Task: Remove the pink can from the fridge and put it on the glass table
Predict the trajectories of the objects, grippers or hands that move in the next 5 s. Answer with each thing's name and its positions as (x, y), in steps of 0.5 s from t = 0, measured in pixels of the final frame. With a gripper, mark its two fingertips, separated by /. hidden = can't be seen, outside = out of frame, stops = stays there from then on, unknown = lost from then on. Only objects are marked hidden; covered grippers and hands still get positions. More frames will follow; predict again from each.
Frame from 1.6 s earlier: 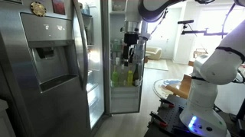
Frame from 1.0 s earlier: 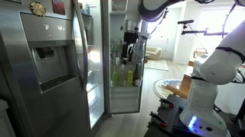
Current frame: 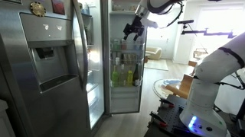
gripper: (133, 40)/(125, 40) (140, 35)/(131, 33) (143, 32)/(134, 30) (140, 30)/(132, 28) (137, 31)/(129, 30) (134, 34)/(127, 33) (133, 36)/(125, 36) (132, 37)/(125, 37) (129, 37)/(122, 37) (130, 39)/(123, 39) (130, 40)/(123, 40)

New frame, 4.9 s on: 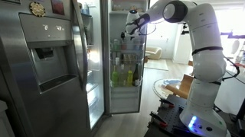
pink can: (124, 45) (124, 45) (124, 45) (124, 45) (123, 44) (122, 42) (123, 40) (125, 38) (129, 37) (134, 38) (139, 40)
gripper: (130, 40)/(123, 40) (129, 41)/(122, 41) (128, 41)/(121, 41) (127, 41)/(122, 41) (127, 41)/(121, 41) (125, 39)/(120, 39) (125, 36)/(119, 36) (129, 34)/(123, 34) (132, 33)/(126, 33) (136, 33)/(130, 32) (142, 35)/(136, 34)

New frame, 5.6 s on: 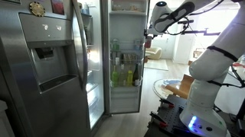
pink can: (148, 42) (155, 45) (162, 48) (167, 51) (170, 53) (172, 55) (174, 57) (174, 57) (173, 58) (174, 60) (175, 62)
gripper: (152, 39)/(146, 38) (159, 41)/(152, 41) (166, 45)/(159, 44) (172, 48)/(165, 47) (175, 51)/(169, 51) (178, 52)/(172, 52) (178, 53)/(171, 53) (178, 54)/(171, 53) (178, 55)/(171, 55) (176, 57)/(170, 56) (178, 59)/(173, 58)

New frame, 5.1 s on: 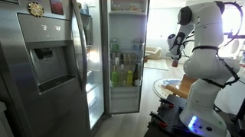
pink can: (175, 62) (177, 65) (178, 68) (180, 71) (181, 74) (182, 77) (183, 79) (184, 81) (184, 82) stops
gripper: (179, 59)/(173, 58) (180, 62)/(175, 61) (181, 65)/(175, 64) (182, 68)/(177, 67) (184, 71)/(179, 70) (185, 74)/(181, 73) (187, 76)/(182, 75) (187, 78)/(182, 77) stops

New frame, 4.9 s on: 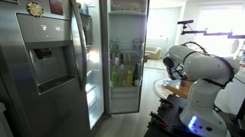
gripper: (186, 79)/(181, 78) (186, 80)/(181, 79) (186, 80)/(181, 79) (187, 78)/(180, 77) (187, 76)/(180, 75) (184, 72)/(177, 71) (181, 67)/(174, 68) (177, 64)/(169, 65) (177, 62)/(169, 62) (176, 58)/(168, 59) (169, 55)/(161, 56)

